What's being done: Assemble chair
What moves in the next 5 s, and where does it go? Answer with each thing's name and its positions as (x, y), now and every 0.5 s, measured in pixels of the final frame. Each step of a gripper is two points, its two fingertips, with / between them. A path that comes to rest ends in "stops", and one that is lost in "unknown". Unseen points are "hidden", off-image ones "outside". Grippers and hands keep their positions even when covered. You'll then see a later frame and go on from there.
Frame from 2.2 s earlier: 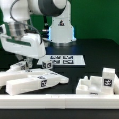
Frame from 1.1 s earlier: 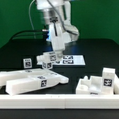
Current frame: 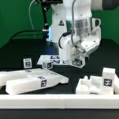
white chair leg with threaded tip: (75, 62) (78, 66) stops
gripper: (86, 62)/(81, 65) (88, 65)/(83, 69) (90, 61)/(83, 68) (89, 53)/(90, 62) (85, 54)/(95, 60) (82, 55)/(98, 59) (79, 57)/(97, 57) (80, 59)/(96, 56) (80, 61)/(94, 57) (77, 59)/(92, 58) (74, 59)/(90, 59)

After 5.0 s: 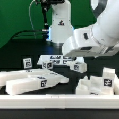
white chair leg with threaded tip: (77, 67) (77, 67) (77, 67) (77, 67) (76, 62) (76, 55) (77, 56) (78, 49) (74, 49) (68, 50) (75, 52)
gripper: (74, 59)/(90, 59) (77, 63)/(91, 61) (73, 65)/(87, 64) (72, 66)/(83, 65) (74, 64)/(80, 63) (72, 53)/(79, 52) (76, 50)/(84, 50) (73, 47)/(82, 47) (67, 44)/(77, 44) (64, 45)/(73, 46) (82, 46)/(94, 45)

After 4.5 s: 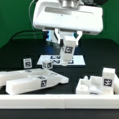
white chair leg with threaded tip: (68, 50) (75, 52) (81, 53) (81, 56) (81, 61) (82, 67) (85, 73) (86, 77) (86, 77) stops
white chair seat with attached leg: (96, 86) (96, 86) (96, 86) (96, 86) (96, 86) (96, 86) (97, 86) (98, 85) (99, 86) stops
gripper: (64, 45)/(73, 46) (82, 46)/(94, 45) (74, 50)/(85, 49) (74, 53)/(85, 52) (76, 56)/(87, 56) (75, 64)/(86, 63) (78, 70)/(88, 69) (80, 73)/(90, 73) (77, 74)/(96, 73) (72, 71)/(96, 69) (78, 73)/(102, 69)

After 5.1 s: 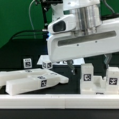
white chair leg with threaded tip: (87, 78) (89, 78) (89, 79) (89, 80) (90, 80) (90, 80) (89, 80) (88, 80) (87, 81) (89, 81) (90, 81)
gripper: (78, 73)/(102, 69) (85, 72)/(96, 71) (84, 73)/(93, 74) (83, 73)/(96, 75) (78, 72)/(103, 71) (78, 74)/(97, 69) (82, 74)/(93, 72) (83, 74)/(94, 74) (81, 73)/(93, 74) (78, 72)/(103, 71) (78, 75)/(98, 70)

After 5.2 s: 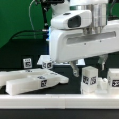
white chair leg with threaded tip: (90, 81) (90, 81) (88, 82) (90, 82) (90, 82) (89, 82) (88, 82) (88, 82) (88, 82) (90, 82) (90, 82)
gripper: (79, 75)/(97, 70) (84, 73)/(94, 72) (83, 72)/(92, 74) (77, 72)/(100, 73) (75, 74)/(98, 72) (83, 74)/(97, 71) (83, 73)/(94, 73) (80, 72)/(89, 74) (82, 71)/(87, 74) (81, 70)/(92, 75) (77, 71)/(101, 74)

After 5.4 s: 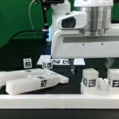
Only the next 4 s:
white chair leg with threaded tip: (90, 82) (90, 82) (90, 82) (89, 82) (88, 82) stops
gripper: (78, 73)/(102, 72) (85, 72)/(96, 73) (88, 71)/(95, 74) (91, 71)/(95, 75) (93, 71)/(92, 75) (94, 69)/(92, 76) (97, 63)/(96, 72) (95, 60)/(99, 67) (95, 58)/(108, 64)

